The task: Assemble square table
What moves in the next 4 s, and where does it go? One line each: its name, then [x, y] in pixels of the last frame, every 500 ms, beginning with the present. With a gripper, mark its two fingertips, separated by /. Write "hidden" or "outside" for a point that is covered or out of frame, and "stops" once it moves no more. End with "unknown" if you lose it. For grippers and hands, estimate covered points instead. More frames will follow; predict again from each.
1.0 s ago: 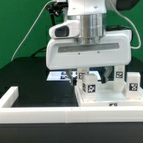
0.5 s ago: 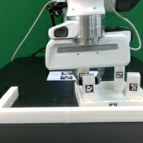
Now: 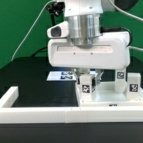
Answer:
white table leg: [88, 89] [89, 89] [90, 88] [90, 88] [90, 88] [90, 88] [88, 89] [86, 89] [84, 89]
gripper: [83, 84]/[93, 85] [89, 84]/[94, 86] [90, 83]/[93, 87] [83, 82]/[100, 87] [78, 81]/[103, 83] [73, 82]/[99, 81] [76, 83]/[96, 82] [80, 83]/[92, 82] [79, 82]/[90, 83]

